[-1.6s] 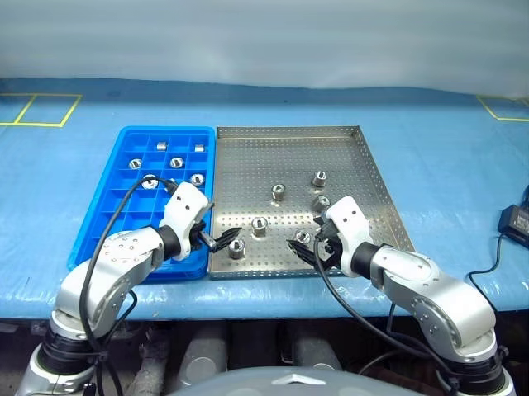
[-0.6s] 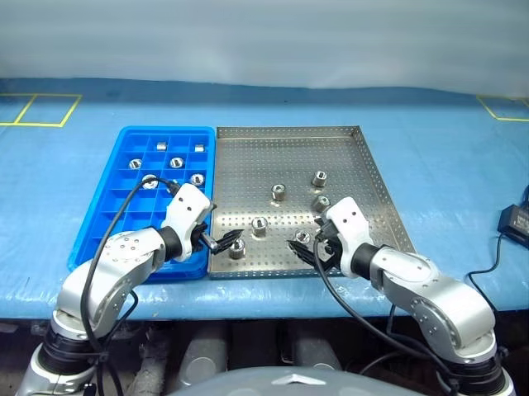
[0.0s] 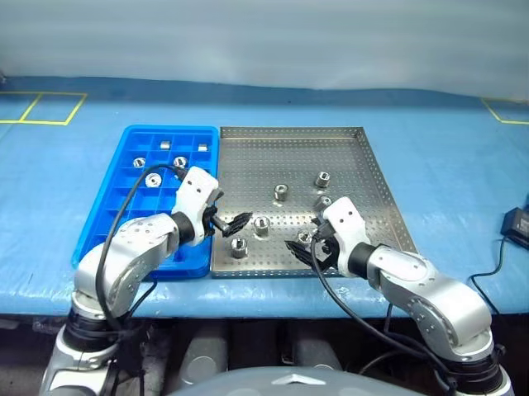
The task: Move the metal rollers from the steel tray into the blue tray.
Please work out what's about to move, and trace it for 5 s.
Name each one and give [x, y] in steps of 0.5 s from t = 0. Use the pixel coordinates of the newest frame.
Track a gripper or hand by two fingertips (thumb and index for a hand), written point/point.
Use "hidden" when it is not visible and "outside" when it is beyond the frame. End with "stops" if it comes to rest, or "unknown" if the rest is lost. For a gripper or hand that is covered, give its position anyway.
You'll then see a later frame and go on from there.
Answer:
metal roller: [262, 225] [259, 224] [256, 222] [204, 176] [132, 188] hidden hidden hidden [109, 209] stops
metal roller: [239, 247] [237, 248] [236, 248] [234, 248] [240, 247] [238, 247] [236, 248] [232, 249] [232, 243] [242, 215] [187, 157]
metal roller: [281, 192] [279, 192] [277, 191] [275, 192] [282, 192] [280, 191] [277, 191] stops
metal roller: [322, 179] [320, 178] [317, 177] [315, 177] [323, 179] [322, 179] [317, 177] [313, 176] stops
metal roller: [323, 204] [321, 203] [319, 202] [317, 202] [325, 204] [322, 203] [318, 202] [314, 201] [312, 200] [312, 200] hidden
left gripper: [223, 192]/[252, 213] [238, 204]/[258, 219] [253, 215]/[264, 225] [198, 172]/[216, 176] [120, 186]/[140, 187] [124, 184]/[149, 185] [185, 168]/[224, 181] [237, 216]/[248, 248] [232, 229]/[237, 255] [240, 206]/[247, 222] [167, 165]/[187, 166]
right gripper: [284, 241]/[312, 219] [288, 243]/[316, 222] [292, 245]/[321, 224] [271, 231]/[300, 208] [245, 230]/[272, 204] [249, 231]/[277, 206] [272, 229]/[302, 208] [278, 227]/[308, 208] [278, 225]/[309, 209] [275, 220]/[305, 204] [258, 220]/[287, 198]

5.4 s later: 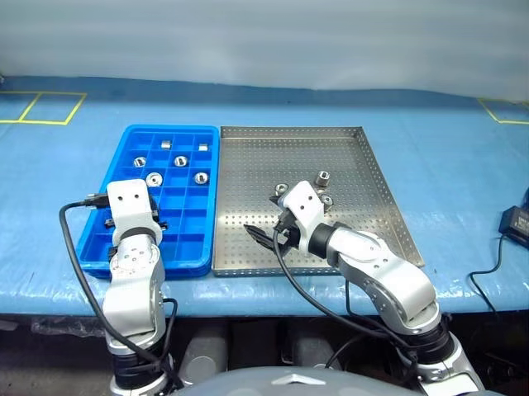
metal roller: hidden hidden [114, 206] [108, 210] [105, 212] [111, 207] hidden hidden hidden [123, 202] [122, 203]
metal roller: [282, 191] [282, 191] [276, 191] [269, 191] [266, 192] [205, 169] hidden hidden hidden [110, 247] [109, 248]
metal roller: [323, 179] [322, 178] [316, 176] [309, 174] [306, 174] [312, 175] [321, 178] [326, 179] [331, 180] [326, 179] [321, 178]
metal roller: [324, 203] [324, 203] [318, 201] [311, 199] [309, 198] hidden [323, 203] [328, 204] [332, 205] [325, 204] [321, 203]
left gripper: [131, 206]/[153, 205] [112, 210]/[157, 208] [208, 179]/[243, 187] [256, 171]/[283, 181] [259, 184]/[277, 189] [197, 166]/[215, 168] [150, 178]/[177, 177] [129, 192]/[167, 189] [109, 206]/[157, 201] [194, 203]/[239, 209] [240, 206]/[276, 223]
right gripper: [244, 224]/[269, 198] [247, 225]/[274, 200] [265, 221]/[295, 200] [273, 219]/[305, 202] [274, 217]/[306, 201] [256, 216]/[285, 196] [245, 216]/[273, 193] [250, 214]/[279, 193] [254, 212]/[286, 192] [299, 177]/[338, 171] [306, 173]/[341, 170]

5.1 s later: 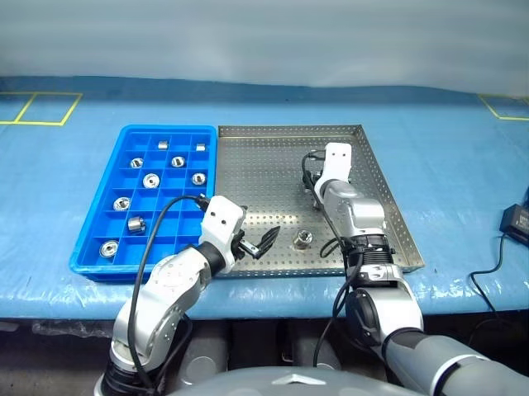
metal roller: [122, 204] [121, 204] [129, 200] [157, 187] [179, 179] [181, 178] [130, 197] [117, 205] stops
metal roller: [136, 225] [136, 225] [142, 222] [168, 209] [188, 200] [190, 199] [144, 219] [131, 226] stops
metal roller: [109, 248] [108, 250] [110, 249] hidden [162, 217] [163, 216] [117, 243] [104, 251] stops
metal roller: [320, 177] [307, 170] [258, 153] [224, 174] hidden hidden [179, 196] [166, 200] stops
metal roller: [321, 203] [320, 203] hidden [353, 216] [374, 226] [376, 227] [330, 206] [317, 202] hidden hidden hidden
left gripper: [246, 207]/[279, 226] [236, 205]/[272, 221] [186, 200]/[231, 202] [143, 215]/[190, 211] [145, 210]/[192, 209] [168, 200]/[212, 207] [234, 206]/[269, 228] [248, 214]/[279, 239] stops
right gripper: [305, 174]/[338, 172] [299, 171]/[316, 166] [249, 156]/[266, 146] [213, 176]/[231, 167] [218, 177]/[240, 162] [239, 172]/[271, 157] [311, 178]/[353, 174] [307, 195]/[345, 189] [299, 202]/[335, 193] [302, 198]/[339, 190] [309, 190]/[348, 185]
human hand: outside outside outside outside outside outside outside [345, 162]/[334, 153] [336, 172]/[323, 165] outside outside

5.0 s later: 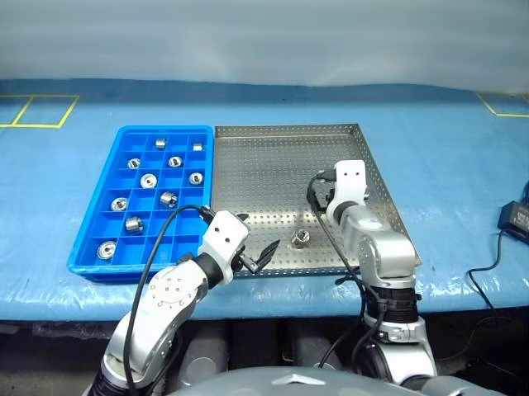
metal roller: [119, 204] [119, 204] [119, 204] [125, 201] [153, 188] [176, 179] [167, 182] [138, 194] [117, 205] stops
metal roller: [134, 225] [134, 225] [134, 225] [139, 222] [165, 210] [185, 201] [178, 204] [151, 215] [131, 225] stops
metal roller: [107, 250] [106, 251] [107, 250] [112, 246] [138, 230] [158, 218] [150, 222] [123, 238] [103, 251] stops
metal roller: [169, 200] [169, 200] [169, 199] [174, 197] [199, 190] [219, 184] [212, 186] [185, 193] [166, 200] stops
metal roller: hidden hidden [334, 189] [289, 176] [232, 180] [220, 194] hidden hidden [190, 228] stops
metal roller: [301, 238] [301, 238] [301, 239] [302, 239] hidden [341, 255] hidden [315, 243] [301, 236] [299, 194] [298, 195]
left gripper: [249, 215]/[280, 240] [248, 215]/[279, 241] [243, 214]/[275, 237] [216, 210]/[253, 226] [169, 212]/[214, 216] [166, 217]/[212, 220] [192, 213]/[233, 223] [233, 214]/[267, 236] [251, 222]/[282, 248] stops
right gripper: [309, 190]/[348, 185] [334, 180]/[368, 182] [328, 187]/[346, 188] [281, 178]/[300, 172] [223, 183]/[241, 173] [215, 199]/[236, 184] [241, 201]/[272, 184] [282, 208]/[321, 197] [288, 231]/[324, 219] [289, 231]/[324, 219] [284, 211]/[319, 200]
human hand: outside outside outside outside outside outside outside outside [308, 211]/[293, 210] [300, 194]/[299, 185] outside

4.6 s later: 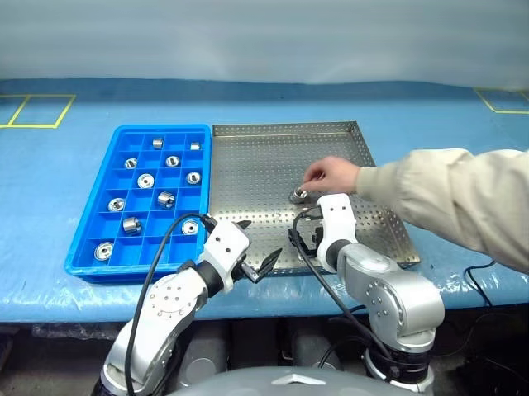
metal roller: [117, 205] [118, 205] [119, 204] [127, 200] [150, 190] [173, 181] [178, 178] [167, 182] [135, 195] [132, 197] [131, 198]
metal roller: [131, 225] [132, 225] [134, 225] [141, 221] [161, 211] [182, 202] [187, 200] [177, 204] [148, 217] [145, 218] [144, 219]
metal roller: [103, 251] [105, 251] [106, 250] [114, 245] [134, 231] [156, 219] [160, 217] [149, 222] [120, 239] [117, 241] [116, 242]
metal roller: [166, 200] [167, 200] [168, 199] [176, 197] [196, 191] [217, 185] [222, 184] [211, 187] [183, 194] [180, 196] hidden
metal roller: [190, 228] [191, 228] [192, 227] [198, 226] [207, 224] hidden hidden [228, 213] [205, 223] stops
metal roller: [299, 196] [298, 195] [295, 195] [268, 188] [223, 192] [211, 219] [208, 229] [203, 233] hidden hidden hidden
left gripper: [251, 222]/[282, 248] [250, 219]/[281, 246] [247, 217]/[279, 243] [214, 212]/[250, 228] [157, 214]/[202, 218] [140, 230]/[187, 231] [152, 224]/[197, 228] [173, 211]/[215, 220] [189, 206]/[228, 217] [192, 207]/[230, 219] [193, 207]/[231, 219]
right gripper: [289, 231]/[324, 219] [283, 206]/[318, 196] [282, 193]/[310, 186] [260, 191]/[278, 183] [214, 196]/[232, 186] [202, 224]/[220, 213] [207, 222]/[230, 207] [225, 203]/[255, 182] [246, 203]/[279, 185] stops
human hand: [301, 188]/[303, 181] outside outside outside outside outside outside outside [201, 196]/[192, 190] [195, 217]/[182, 211] [203, 227]/[187, 218]

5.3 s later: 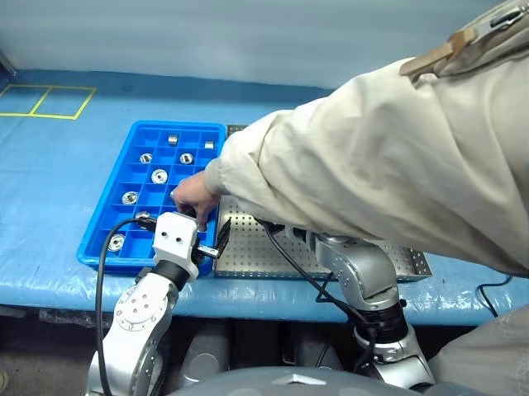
metal roller: [130, 198] [131, 197] [131, 197] [132, 197] [132, 197] [132, 197] [151, 189] [177, 179] [181, 178] [152, 190] [117, 205]
metal roller: [143, 219] [144, 219] [145, 219] [145, 219] [145, 219] [145, 219] [162, 211] [187, 201] [190, 199] [163, 211] [131, 226]
metal roller: [116, 243] [117, 242] [117, 242] [117, 242] [117, 242] [117, 242] [135, 231] [159, 218] [163, 215] [136, 232] [103, 252]
metal roller: [178, 196] [179, 196] [179, 196] [180, 196] [180, 196] [180, 196] [197, 190] [221, 185] [225, 184] [219, 185] hidden
metal roller: [201, 225] [248, 189] hidden hidden [279, 194] [280, 195] [226, 179] [222, 195] [239, 210] [236, 211] hidden
metal roller: hidden hidden hidden hidden hidden hidden [188, 238] [205, 232] [208, 231] [203, 233] hidden
left gripper: [193, 208]/[231, 219] [193, 208]/[231, 219] [193, 208]/[232, 219] [196, 207]/[235, 219] [203, 204]/[241, 219] [200, 206]/[239, 219] [162, 218]/[206, 223] [156, 226]/[201, 229] [169, 215]/[212, 222] [189, 189]/[228, 203] [199, 172]/[236, 188]
right gripper: [246, 207]/[279, 188] [246, 207]/[279, 188] [246, 207]/[279, 188] [251, 196]/[284, 180] [261, 189]/[293, 180] [270, 195]/[290, 188] [217, 183]/[235, 173] [211, 200]/[229, 187] [231, 205]/[258, 187] [258, 201]/[291, 184] [290, 198]/[328, 187]
human hand: [203, 229]/[188, 219] [247, 190]/[236, 180] [301, 166]/[298, 157] [469, 311]/[479, 294] outside outside outside outside outside outside outside

